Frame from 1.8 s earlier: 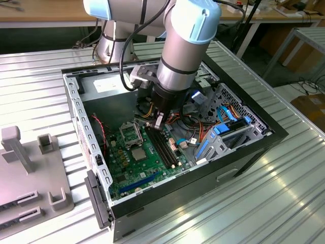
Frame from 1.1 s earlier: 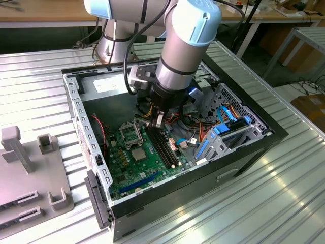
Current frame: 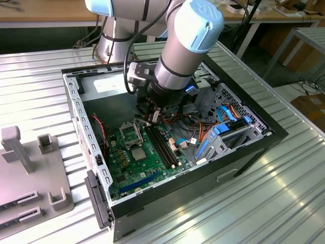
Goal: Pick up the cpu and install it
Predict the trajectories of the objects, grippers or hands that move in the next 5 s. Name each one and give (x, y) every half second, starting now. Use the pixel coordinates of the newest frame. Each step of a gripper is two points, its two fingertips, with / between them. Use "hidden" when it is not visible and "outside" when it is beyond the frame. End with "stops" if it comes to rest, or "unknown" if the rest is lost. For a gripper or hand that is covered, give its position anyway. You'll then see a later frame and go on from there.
gripper: (149, 120)/(149, 121) (147, 120)/(147, 120) (146, 122)/(146, 122) (145, 122)/(145, 122) (144, 123)/(144, 123) stops

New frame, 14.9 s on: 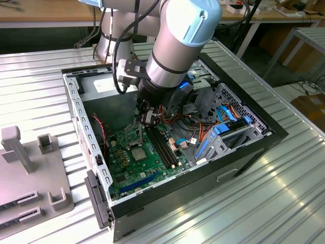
gripper: (141, 120)/(141, 120) (141, 120)/(141, 120) (141, 120)/(141, 120) (141, 119)/(141, 120) (141, 120)/(141, 120) (143, 122)/(143, 123) (144, 125)/(144, 125) stops

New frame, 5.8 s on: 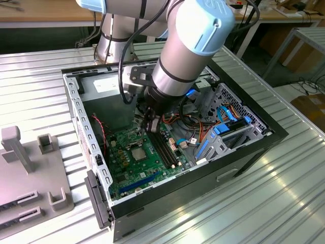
metal CPU socket load plate: (135, 139) (135, 139) (135, 139) (135, 140) (135, 140) (135, 141) (137, 148) (138, 153) stops

